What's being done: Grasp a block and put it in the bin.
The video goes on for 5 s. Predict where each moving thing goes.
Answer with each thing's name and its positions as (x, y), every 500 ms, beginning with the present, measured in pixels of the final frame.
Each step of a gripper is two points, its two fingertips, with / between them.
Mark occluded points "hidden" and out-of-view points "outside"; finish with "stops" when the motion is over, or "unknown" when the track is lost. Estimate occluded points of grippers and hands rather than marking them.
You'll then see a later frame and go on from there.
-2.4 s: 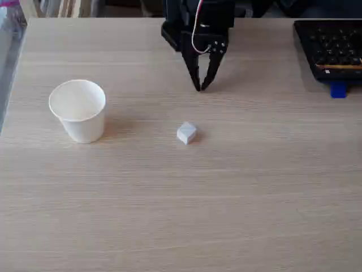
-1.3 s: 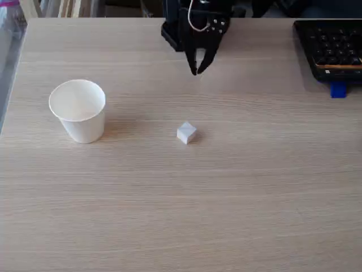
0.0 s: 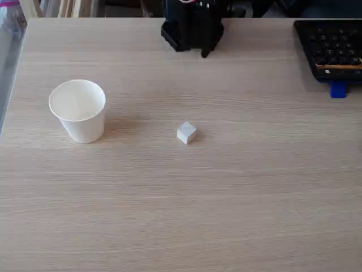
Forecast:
gripper: (190, 54)/(203, 59) (191, 48)/(212, 60) (202, 64)/(226, 75) (212, 72)/(236, 82) (212, 72)/(237, 82) (200, 66)/(224, 77) (199, 60)/(222, 72) (206, 69)/(229, 81) (221, 79)/(245, 90) (229, 90)/(253, 101) (220, 100)/(244, 112)

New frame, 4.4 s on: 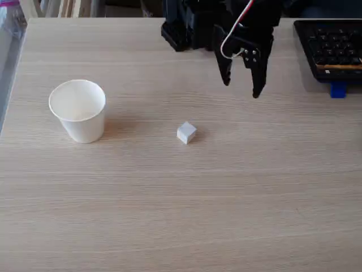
small white cube: (187, 133) (187, 133) (187, 133) (187, 133) (187, 133) (187, 133) (187, 133) (187, 133) (187, 134) (185, 129) (177, 117)
gripper: (229, 88)/(253, 98) (223, 98)/(247, 109) (215, 106)/(238, 118) (206, 108)/(227, 121) (202, 112)/(223, 126) (191, 116)/(209, 131) (186, 120)/(204, 136) (185, 130)/(203, 146) (183, 132)/(196, 145) (183, 128)/(190, 134) (179, 118)/(186, 124)

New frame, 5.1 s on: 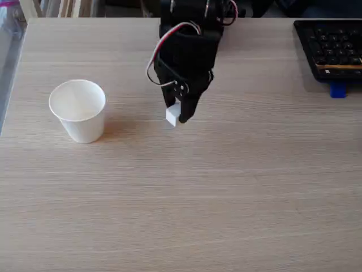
small white cube: (175, 114) (143, 95) (118, 87) (100, 97) (83, 104) (72, 98) (74, 104) (87, 118) stops
gripper: (174, 115)/(181, 121) (142, 93)/(148, 100) (119, 84)/(124, 90) (101, 97)/(106, 105) (85, 105)/(89, 113) (72, 96)/(75, 103) (64, 93)/(66, 101) (63, 95)/(67, 111) (59, 90)/(63, 106) (113, 80)/(122, 92) (166, 68)/(168, 70)

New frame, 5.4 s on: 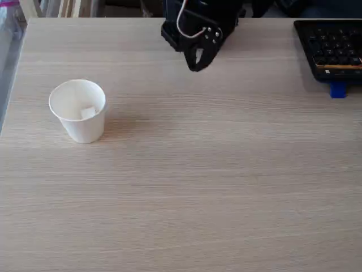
gripper: (195, 71)/(195, 71) (206, 64)/(206, 64) (198, 60)/(198, 60) (194, 74)/(194, 74) (200, 85)/(200, 85) (208, 91)/(208, 91) (212, 89)/(212, 89) stops

